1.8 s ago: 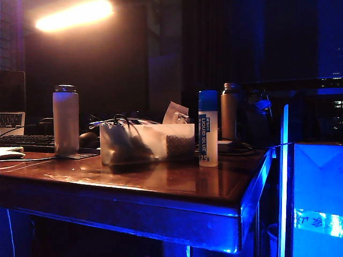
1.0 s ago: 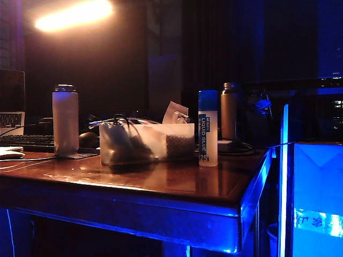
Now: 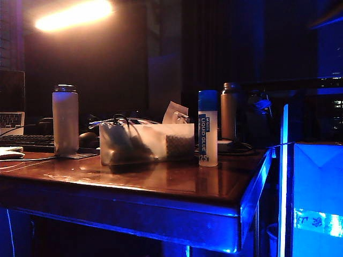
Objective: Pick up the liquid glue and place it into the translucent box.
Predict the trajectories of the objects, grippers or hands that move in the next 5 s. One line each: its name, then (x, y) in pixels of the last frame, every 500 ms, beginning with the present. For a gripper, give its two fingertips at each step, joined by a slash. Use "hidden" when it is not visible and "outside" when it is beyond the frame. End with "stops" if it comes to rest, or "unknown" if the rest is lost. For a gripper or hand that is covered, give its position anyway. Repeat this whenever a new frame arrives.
liquid glue bottle with blue cap: (208, 128) (208, 128) (208, 128) (208, 128) (211, 127) (212, 127) (211, 114) (198, 67) (177, 85) (170, 109) (180, 116)
robot's right gripper: (310, 20)/(310, 20) (227, 89)/(227, 89) (207, 114)/(231, 119) (198, 128)/(223, 131) (196, 133)/(216, 134) (200, 134)/(213, 135) (203, 130)/(208, 130) (191, 65)/(196, 66) (155, 86)/(160, 86) (145, 103)/(171, 104) (139, 71)/(163, 73)

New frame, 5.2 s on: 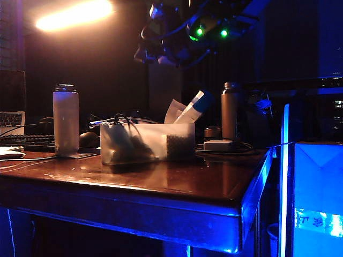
robot's right gripper: (137, 58)/(161, 61) (139, 52)/(163, 54) outside outside outside outside (319, 10)/(319, 10) (341, 48)/(341, 48) outside outside outside

